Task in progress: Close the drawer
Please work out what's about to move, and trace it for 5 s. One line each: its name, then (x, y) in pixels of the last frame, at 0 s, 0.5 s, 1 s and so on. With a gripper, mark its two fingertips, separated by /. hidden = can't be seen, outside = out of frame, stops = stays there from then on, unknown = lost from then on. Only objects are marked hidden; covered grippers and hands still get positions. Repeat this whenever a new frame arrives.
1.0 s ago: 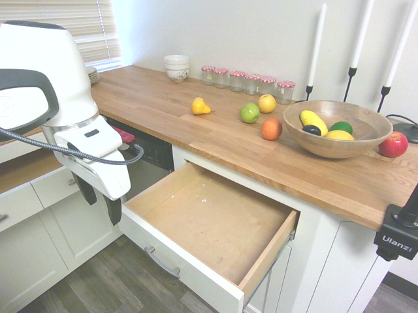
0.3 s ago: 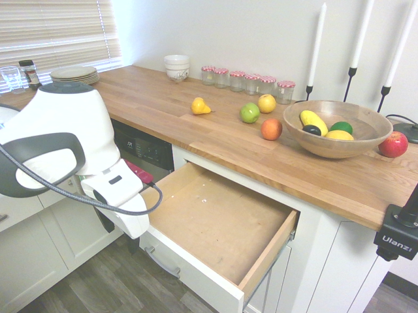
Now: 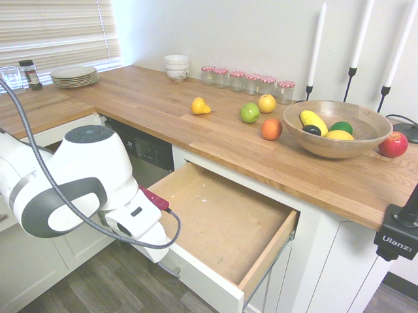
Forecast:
white wooden drawer: (208, 228) (208, 228) (208, 228) (208, 228) (208, 228) (210, 227) (211, 226) (223, 215) (236, 203) (245, 194) (250, 190)
gripper: (154, 267)/(132, 250) (162, 279)/(141, 261) (165, 285)/(145, 268) (167, 284)/(147, 267) (163, 280)/(152, 270) (160, 276)/(156, 272) (161, 269)/(161, 269) (174, 253)/(174, 253) (196, 231)/(196, 231) (207, 220)/(207, 220) (212, 211)/(212, 211)

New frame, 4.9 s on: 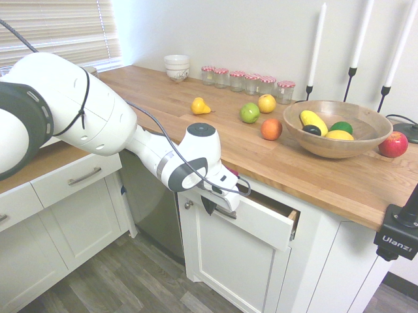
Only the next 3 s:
gripper: (211, 211)/(211, 211) (216, 210)/(216, 210) (217, 212)/(217, 212) (216, 215)/(216, 215) (207, 227)/(207, 227) (185, 235)/(185, 235) (154, 253)/(154, 253)

